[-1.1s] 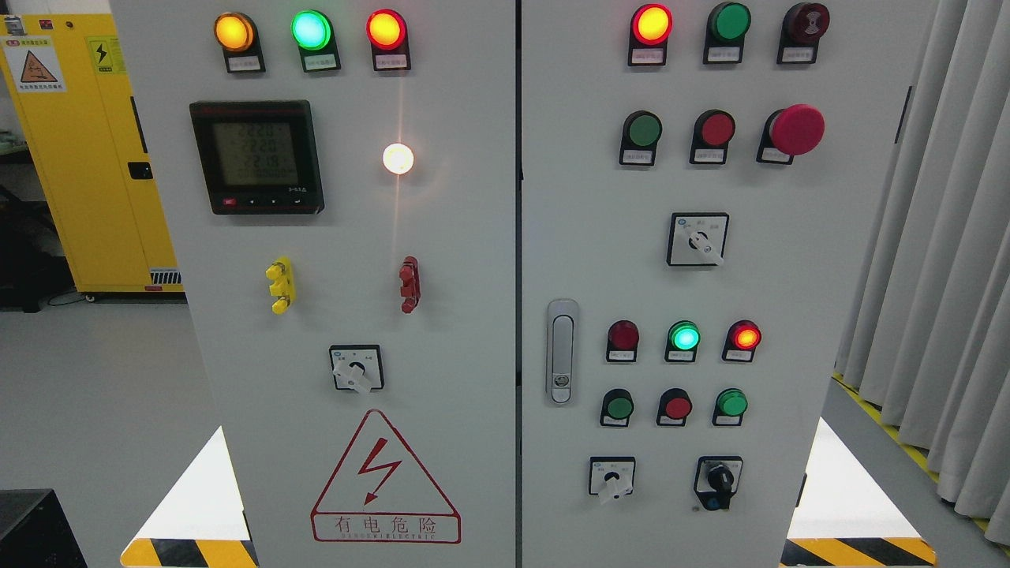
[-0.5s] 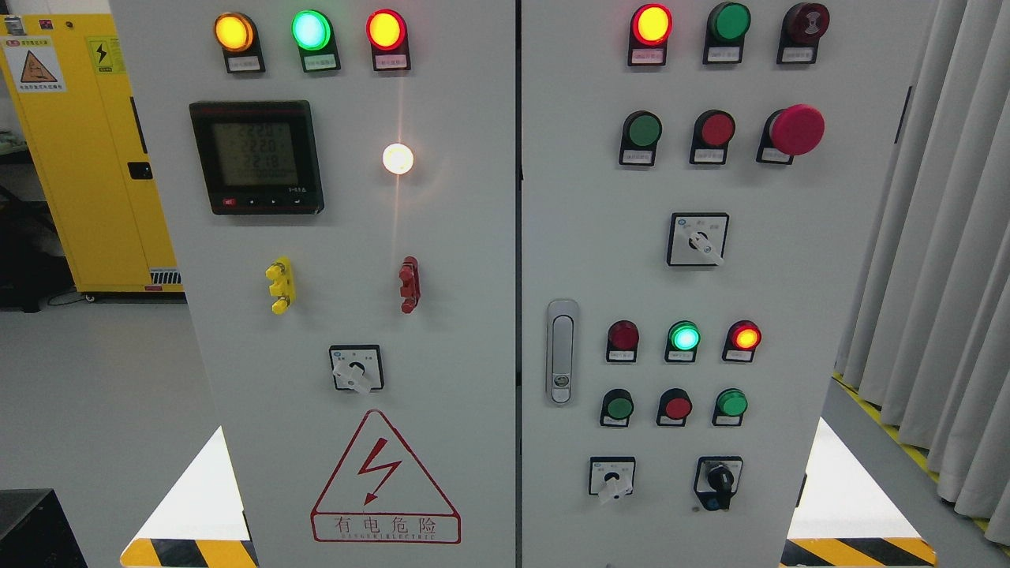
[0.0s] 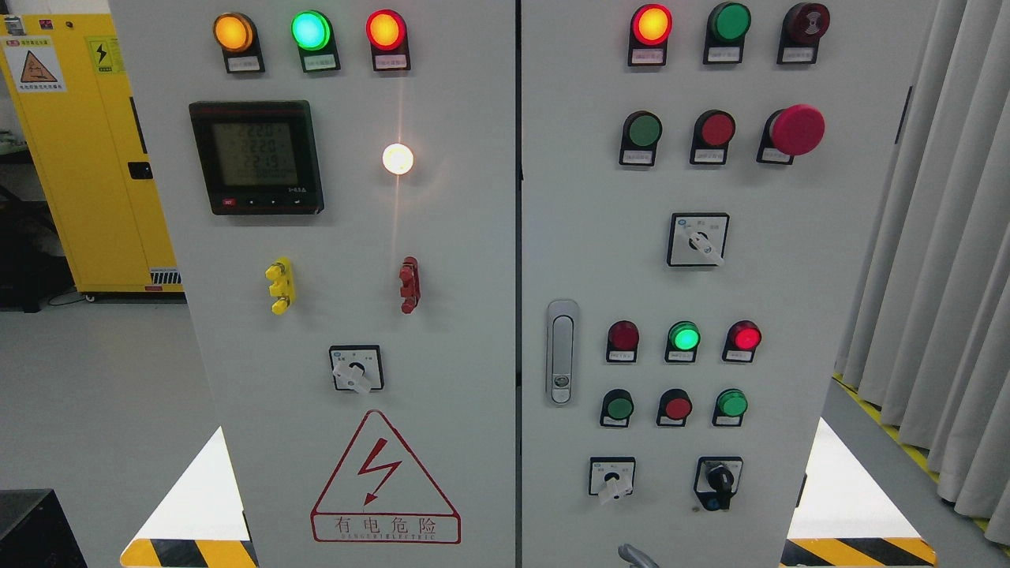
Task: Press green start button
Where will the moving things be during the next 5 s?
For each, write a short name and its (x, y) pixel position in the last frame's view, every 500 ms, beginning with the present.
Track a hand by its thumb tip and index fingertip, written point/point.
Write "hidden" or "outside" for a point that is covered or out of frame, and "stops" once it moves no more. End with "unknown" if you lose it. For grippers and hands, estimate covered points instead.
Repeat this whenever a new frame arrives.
robot hand: (620, 566)/(622, 549) (619, 566)/(614, 500) (633, 522)/(622, 446) (635, 498)/(623, 427) (635, 488)/(621, 419) (636, 482)/(621, 415) (636, 481)/(622, 413) (635, 478)/(622, 410) (627, 505)/(621, 429) (609, 548)/(626, 458) (608, 555)/(639, 459)

